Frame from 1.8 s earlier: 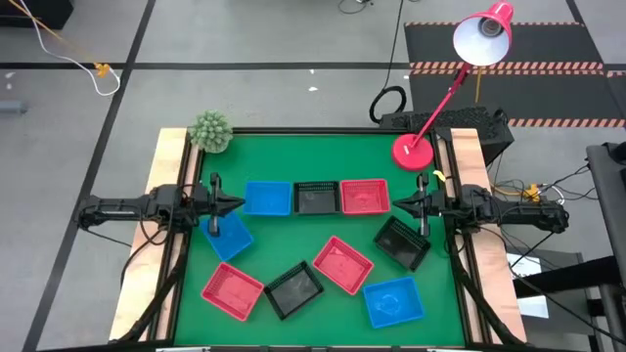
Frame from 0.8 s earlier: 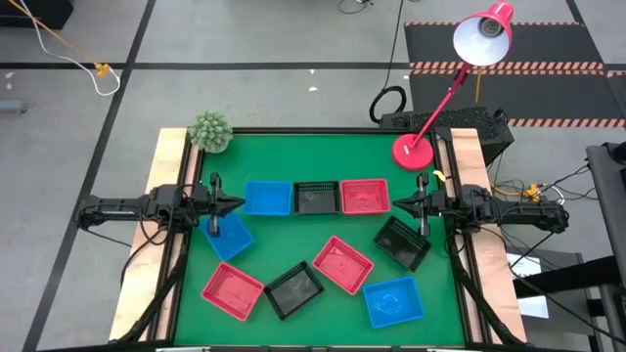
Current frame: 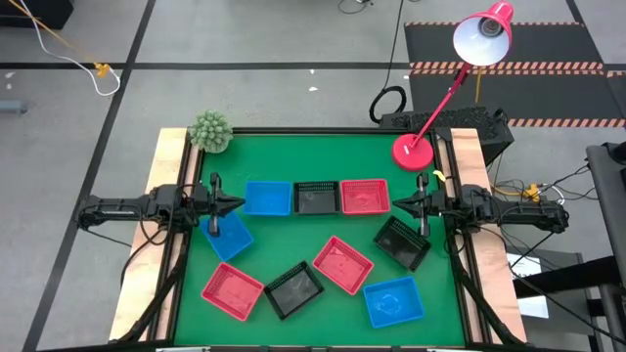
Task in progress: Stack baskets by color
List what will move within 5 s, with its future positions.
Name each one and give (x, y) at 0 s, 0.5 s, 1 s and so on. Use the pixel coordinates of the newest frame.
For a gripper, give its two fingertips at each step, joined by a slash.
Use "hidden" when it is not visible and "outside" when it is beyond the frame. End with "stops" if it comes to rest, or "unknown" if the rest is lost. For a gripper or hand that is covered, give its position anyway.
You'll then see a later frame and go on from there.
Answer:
robot's left gripper: (245, 202)/(245, 203) (245, 202)/(245, 203) (245, 202)/(245, 203) (245, 202)/(245, 203) (245, 202)/(245, 203) (245, 202)/(245, 203) (245, 202)/(245, 203) (245, 202)/(245, 203) (239, 197)/(239, 198) (223, 173)/(223, 173) (232, 153)/(232, 153)
robot's right gripper: (392, 204)/(392, 204) (392, 204)/(392, 204) (393, 203)/(393, 203) (399, 195)/(399, 195) (412, 173)/(412, 173) (408, 144)/(408, 144) (373, 152)/(373, 152) (374, 170)/(374, 170) stops

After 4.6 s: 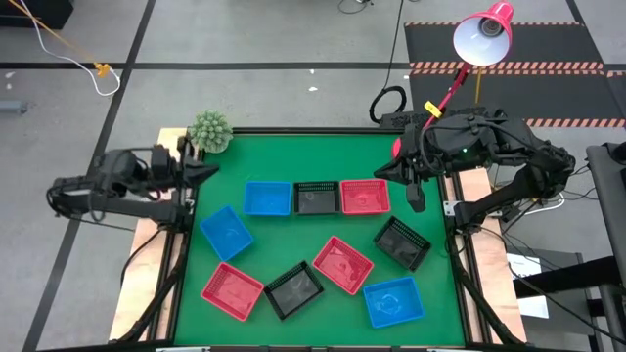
robot's left gripper: (222, 166)/(222, 166) (236, 150)/(236, 150) (257, 177)/(257, 177) (273, 208)/(273, 208) (279, 224)/(279, 224) (279, 222)/(279, 222) (279, 221)/(279, 222) (280, 217)/(280, 217) stops
robot's right gripper: (375, 174)/(375, 174) (375, 175)/(375, 175) (378, 181)/(378, 181) (395, 204)/(395, 204) (402, 215)/(402, 215) (420, 221)/(421, 221) (413, 226)/(418, 219) (406, 231)/(412, 223) (400, 233)/(403, 228) (401, 235)/(401, 235) (397, 234)/(397, 234)

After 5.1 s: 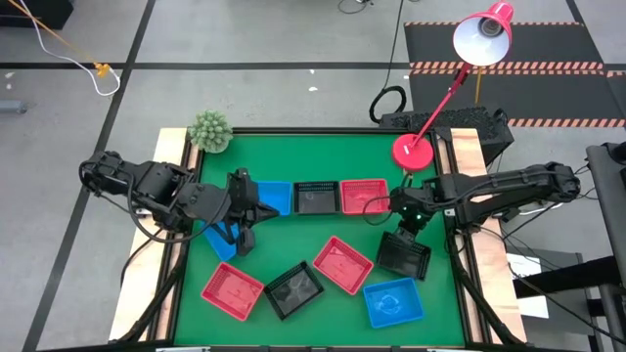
black basket: (404, 256) (404, 256) (403, 256) (401, 255) (402, 251) (395, 237) (368, 212) (345, 187) (337, 174) (325, 177) (313, 179)
robot's left gripper: (280, 213)/(280, 214) (278, 212)/(278, 213) (279, 212)/(279, 212) (280, 206)/(280, 207) (276, 204)/(276, 204) (272, 202)/(272, 202) (262, 215)/(262, 215) (255, 220)/(255, 221) (255, 224)/(255, 224) stops
robot's right gripper: (398, 236)/(398, 236) (401, 241)/(405, 230) (403, 242)/(405, 238) (403, 242)/(403, 242) (406, 237)/(406, 237) (403, 220)/(403, 220) (370, 198)/(370, 197) (355, 173)/(355, 173) (341, 149)/(341, 149) (320, 149)/(320, 148) (312, 160)/(311, 160)

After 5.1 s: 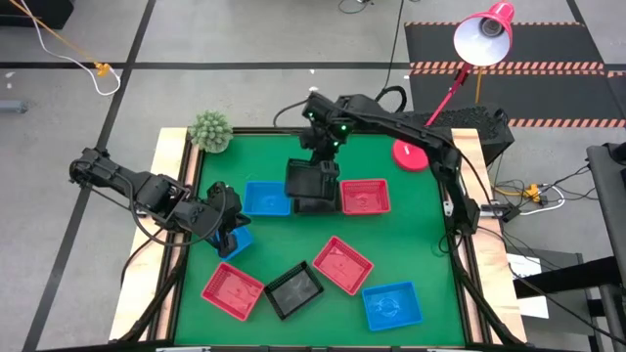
black basket: (311, 180) (314, 191) (319, 196) (318, 196) (315, 195) (317, 193) (323, 199) stops
robot's right gripper: (310, 164)/(310, 164) (311, 175)/(311, 175) (318, 182)/(317, 181) (316, 182)/(316, 182) (313, 180)/(313, 180) (314, 178)/(314, 177) (322, 186)/(321, 185) (323, 188)/(323, 188) (318, 188)/(318, 187) (315, 186)/(315, 184) (314, 185)/(316, 176)

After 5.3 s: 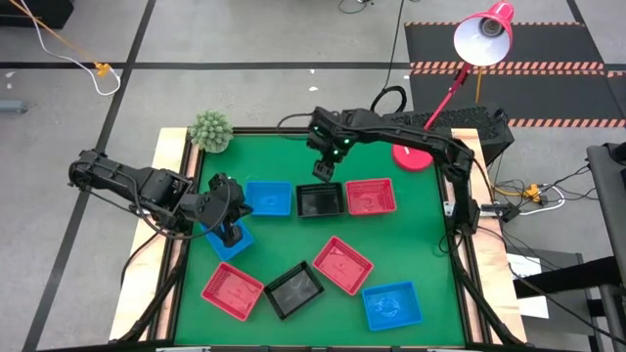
robot's left gripper: (253, 211)/(253, 211) (253, 211)/(253, 211) (253, 211)/(253, 211) (252, 214)/(252, 215) (244, 246)/(244, 246) (234, 256)/(239, 259) (230, 255)/(235, 258) (216, 228)/(225, 233) (218, 206)/(228, 215) (215, 208)/(221, 215) (219, 215)/(220, 216)
robot's right gripper: (316, 171)/(320, 162) (333, 166)/(339, 156) (342, 185)/(346, 181) (349, 204)/(350, 203) (355, 212)/(356, 211) (356, 220)/(356, 219) (361, 237)/(362, 236) (364, 245)/(364, 244) (364, 245)/(364, 244) (361, 237)/(361, 236) (357, 228)/(358, 227)

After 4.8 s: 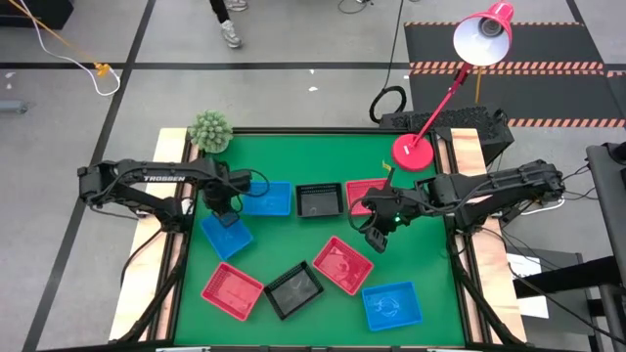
blue basket: (226, 233) (224, 239) (231, 223) (251, 193) (254, 181) (256, 170) (260, 178) (263, 185) (266, 192) stops
robot's left gripper: (218, 210)/(220, 214) (216, 217)/(216, 218) (219, 201)/(219, 202) (231, 178)/(231, 179) (231, 165)/(231, 165) (234, 167)/(234, 167) (240, 180)/(240, 180) (247, 188)/(248, 188) stops
robot's right gripper: (358, 229)/(358, 228) (356, 225)/(357, 224) (355, 220)/(355, 219) (355, 221)/(355, 220) (356, 223)/(356, 222) (361, 220)/(361, 219) (365, 219)/(365, 218) (368, 218)/(368, 216) (371, 215)/(371, 214) (371, 212)/(371, 211) (370, 209)/(371, 208)

